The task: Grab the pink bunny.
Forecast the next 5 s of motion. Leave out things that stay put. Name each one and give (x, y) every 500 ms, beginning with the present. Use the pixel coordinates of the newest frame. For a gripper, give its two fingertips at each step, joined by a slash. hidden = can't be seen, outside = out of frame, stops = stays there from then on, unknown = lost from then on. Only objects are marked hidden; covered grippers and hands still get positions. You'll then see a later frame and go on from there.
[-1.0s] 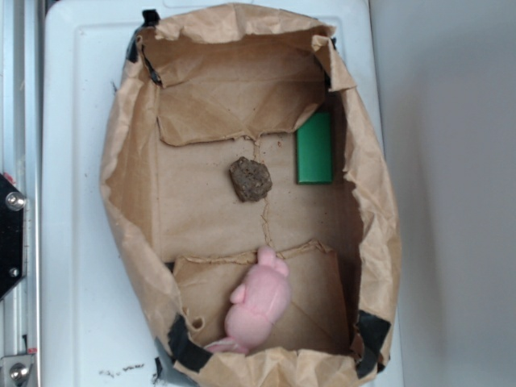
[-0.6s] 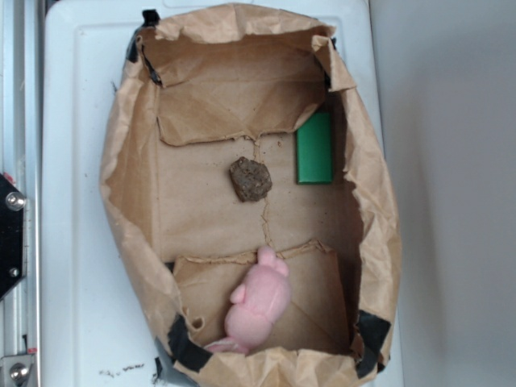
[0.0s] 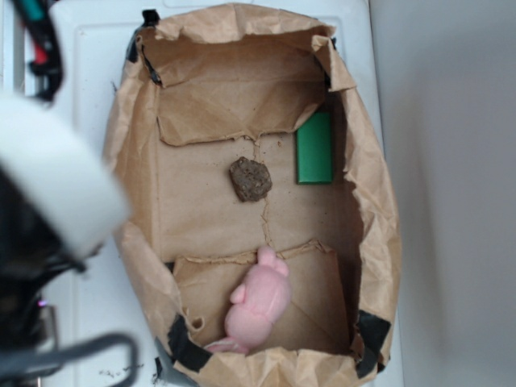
black robot gripper: outside (249, 160)/(245, 263) (287, 132)/(300, 228) (281, 139)/(303, 229) (257, 178)/(278, 264) (241, 212)/(260, 295) (243, 213)/(262, 296) (249, 227)/(271, 305) (258, 248)/(284, 318) (258, 267)/(274, 320) (258, 286)/(264, 322)

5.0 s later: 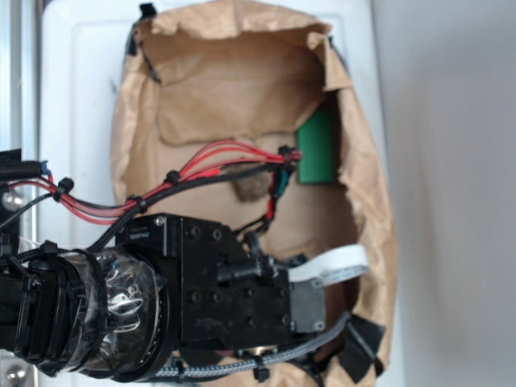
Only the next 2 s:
pink plush bunny: hidden (244, 296) (251, 266) (242, 224) (224, 206)
black robot gripper: (258, 286)/(264, 322) (255, 274)/(262, 310) (266, 242)/(269, 281) (262, 200)/(266, 245) (250, 179)/(255, 231)

